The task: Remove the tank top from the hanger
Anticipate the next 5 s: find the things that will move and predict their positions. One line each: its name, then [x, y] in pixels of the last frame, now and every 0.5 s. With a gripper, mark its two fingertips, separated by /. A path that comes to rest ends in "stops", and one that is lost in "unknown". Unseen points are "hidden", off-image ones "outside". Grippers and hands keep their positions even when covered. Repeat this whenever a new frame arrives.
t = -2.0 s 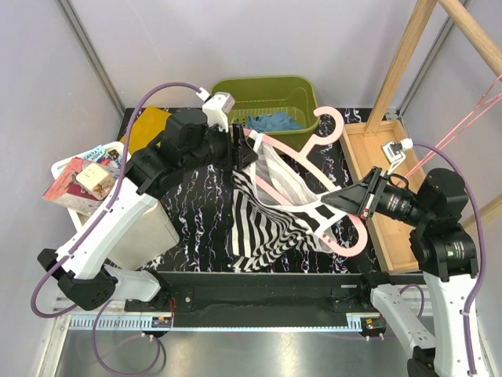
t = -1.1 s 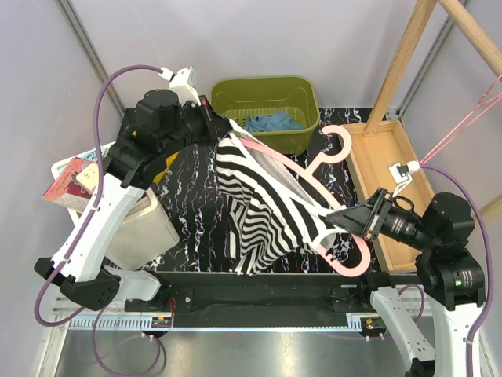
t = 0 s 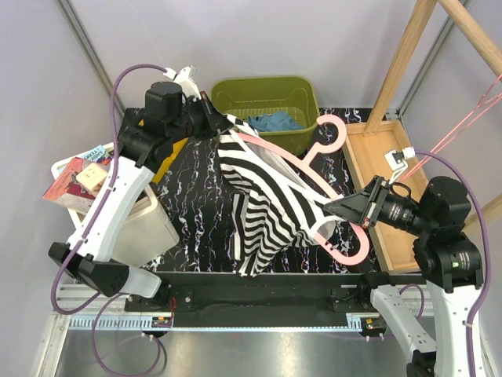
black and white striped tank top: [268, 198] [270, 197] [268, 198] [269, 201] [271, 201] [273, 189] [281, 202] [284, 209] [284, 210] [282, 210] [278, 212]
thick pink plastic hanger: [301, 187] [299, 182] [298, 180] [304, 182] [309, 170] [310, 130] [300, 127] [296, 132] [297, 135] [297, 133] [299, 117]
robot's left gripper: [231, 123]/[231, 123] [232, 129]/[234, 129] [233, 127]/[233, 127] [223, 138]/[223, 138] [223, 139]/[224, 139] [211, 128]/[230, 122] [219, 124]/[242, 119] [279, 125]/[296, 120] [301, 132]/[316, 126] [312, 127]/[321, 123] [325, 122]/[328, 121]
robot's right gripper: [325, 205]/[326, 205] [325, 198]/[326, 198] [319, 194]/[320, 194] [331, 200]/[332, 199] [332, 192]/[333, 193] [330, 142]/[332, 142] [320, 138]/[321, 138] [315, 150]/[316, 150] [316, 154]/[318, 154] [313, 157]/[315, 156] [310, 163]/[311, 163]

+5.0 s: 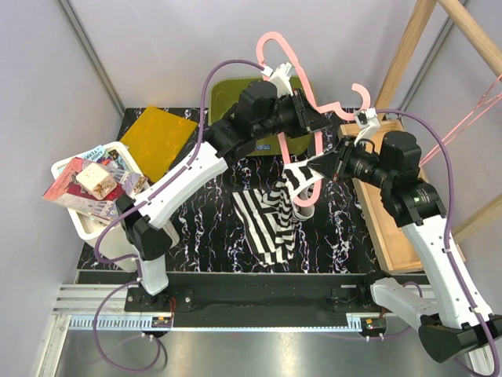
black and white striped tank top: [278, 212] [276, 214] [271, 230] stops
thick pink plastic hanger: [300, 118] [295, 108] [273, 89] [291, 95] [299, 92] [309, 93] [308, 93] [309, 101] [333, 92] [361, 80] [398, 57]
robot's left gripper: [326, 122]/[328, 121] [319, 119]/[322, 118] [297, 98]/[300, 98] [315, 102]/[316, 102] [323, 106]/[322, 106] [333, 103]/[332, 102] [331, 100]/[330, 100] [327, 106]/[320, 102] [295, 114]/[288, 110] [259, 144]/[260, 148] [248, 170]/[254, 172]
robot's right gripper: [310, 163]/[311, 163] [305, 164]/[314, 163] [309, 164]/[330, 164] [305, 170]/[319, 164] [301, 174]/[307, 167] [301, 171]/[304, 166] [302, 169]/[302, 167] [303, 164]/[303, 164] [307, 153]/[307, 153] [320, 117]/[321, 117] [345, 79]/[346, 79]

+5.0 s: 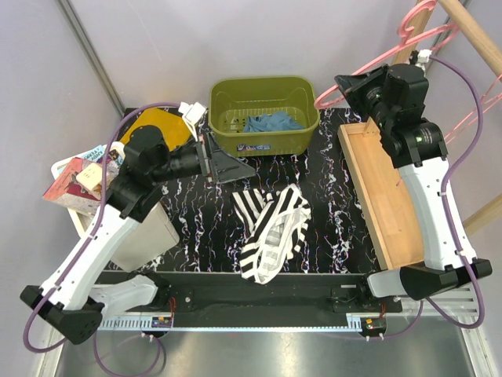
black and white striped tank top: [271, 230] [271, 230] [271, 230] [271, 230] [271, 230] [271, 230] [271, 230] [271, 230] [274, 232] [286, 219] [302, 164]
thick pink plastic hanger: [392, 58] [437, 53] [439, 60] [439, 62] [444, 72] [443, 74] [442, 74] stops
thin pink wire hanger: [466, 123] [466, 121] [466, 112] [470, 114] [463, 112] [459, 110] stops
robot's left gripper: [250, 169]/[255, 170] [239, 167]/[247, 173] [238, 170]/[248, 175] [240, 170]/[250, 175] [245, 175]/[255, 178] [253, 180]/[263, 184] [257, 184]/[269, 187] [260, 204]/[282, 213] [268, 225]/[290, 235] [282, 230]/[282, 230] [302, 153]/[302, 153]
robot's right gripper: [340, 82]/[340, 83] [378, 60]/[378, 61] [377, 63]/[378, 64] [377, 59]/[377, 68] [376, 82]/[383, 111] [371, 104]/[391, 128] [375, 112]/[402, 131] [334, 165]/[362, 172] [322, 196]/[350, 200] [323, 199]/[350, 204] [331, 194]/[359, 202]

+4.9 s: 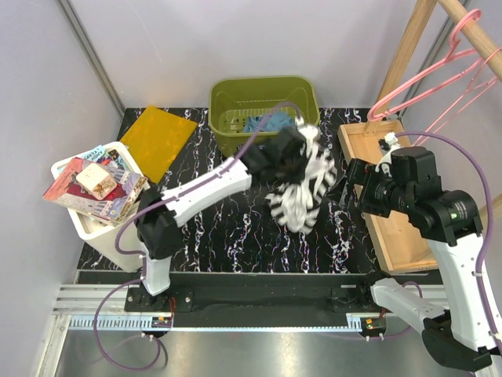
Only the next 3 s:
black and white striped tank top: [304, 183] [295, 99] [275, 88] [253, 115] stops
robot's left gripper: [302, 178]/[302, 178] [295, 74]/[295, 74] [262, 77]/[262, 77] [233, 85]/[256, 79] [231, 130]/[254, 129] [225, 197]/[246, 205] [231, 232]/[246, 238]
robot's right gripper: [328, 196]/[356, 204] [340, 188]/[368, 197] [338, 184]/[366, 195] [329, 179]/[355, 192] [313, 167]/[339, 178] [279, 176]/[303, 183] [275, 210]/[293, 223]

